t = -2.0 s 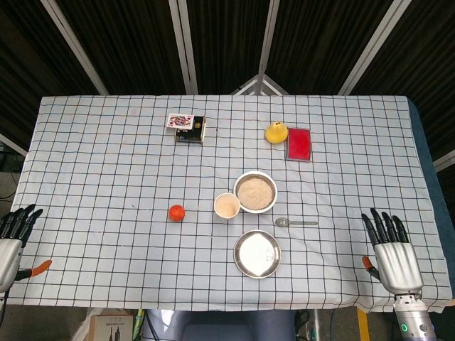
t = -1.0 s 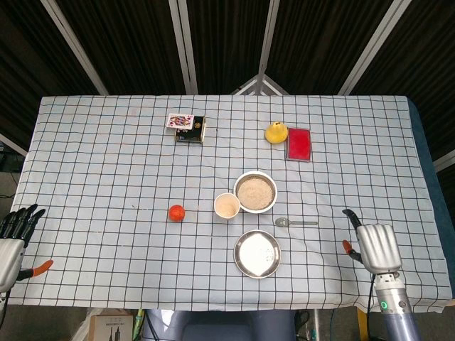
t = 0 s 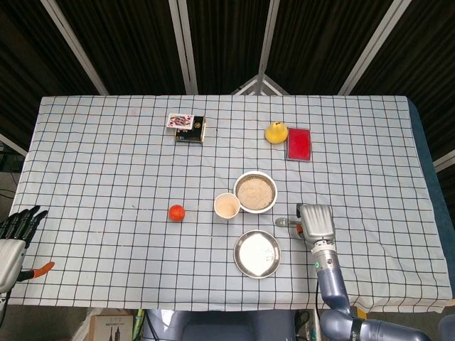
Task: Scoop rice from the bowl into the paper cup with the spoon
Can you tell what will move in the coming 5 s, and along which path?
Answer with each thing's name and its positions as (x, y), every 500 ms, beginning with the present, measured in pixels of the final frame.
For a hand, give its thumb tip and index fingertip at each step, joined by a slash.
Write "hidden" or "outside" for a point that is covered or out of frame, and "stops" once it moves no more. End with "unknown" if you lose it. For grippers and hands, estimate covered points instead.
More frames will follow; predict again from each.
right robot hand: (299, 224)/(299, 216) (305, 224)/(305, 219) (307, 225)/(308, 220) (308, 225)/(310, 221) (310, 224)/(311, 221) (311, 224)/(311, 221) (312, 225)/(312, 221) (313, 225)/(314, 221) stops

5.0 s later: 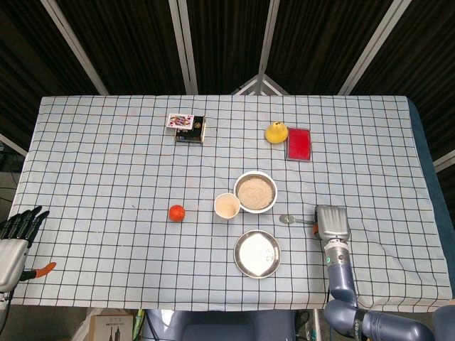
metal spoon: (299, 221) (299, 220) (306, 210) (302, 198) (282, 183) (279, 187) (275, 188) (269, 190) (262, 194) stops
right robot hand: (316, 224)/(316, 221) (316, 223)/(317, 220) (325, 213)/(326, 210) (321, 199)/(321, 195) (299, 183)/(299, 179) (293, 187)/(292, 183) (287, 188)/(286, 183) (280, 190)/(279, 186) (274, 195)/(273, 191) stops

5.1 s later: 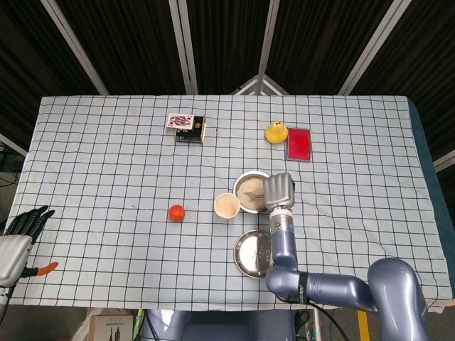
metal spoon: (262, 196) (258, 196) (260, 194) (264, 192) (266, 191) (264, 191) (261, 192) (258, 192) (252, 196) (247, 202) (244, 202)
right robot hand: (275, 198)/(274, 193) (274, 198)/(273, 193) (276, 195)/(275, 191) (280, 194)/(280, 190) (283, 193)/(283, 189) (281, 193)/(281, 189) (279, 194)/(279, 190) (276, 194)/(276, 190) (270, 198)/(270, 194) (263, 203)/(263, 199) (259, 203)/(259, 199)

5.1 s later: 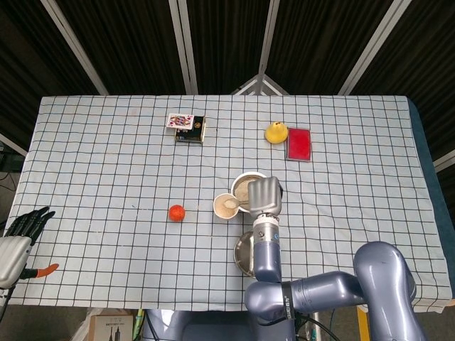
metal spoon: (244, 202) (238, 202) (232, 203) (231, 200) (231, 200) (231, 200) (231, 198) (231, 197) (232, 196) (234, 195) (236, 199)
right robot hand: (259, 203)/(258, 199) (252, 201)/(251, 197) (246, 200)/(244, 195) (243, 196)/(240, 192) (242, 195)/(240, 191) (242, 195)/(239, 191) (241, 193)/(238, 190) (241, 193)/(239, 189) (243, 191)/(241, 188) (245, 190)/(242, 187) (247, 194)/(244, 190)

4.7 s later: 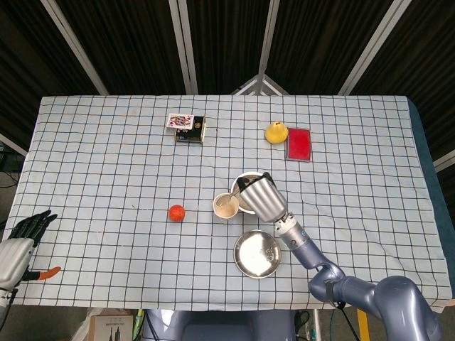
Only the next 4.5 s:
metal spoon: (234, 195) (237, 202) (245, 199) (248, 197) (272, 203) (282, 227) (276, 236) (274, 243) (277, 247) (276, 247)
right robot hand: (245, 190)/(242, 187) (248, 196)/(245, 193) (258, 194)/(255, 190) (262, 192)/(259, 188) (287, 200)/(284, 195) (296, 225)/(294, 220) (289, 232)/(286, 227) (286, 237)/(283, 232) (291, 239)/(287, 221) (311, 229)/(303, 198)

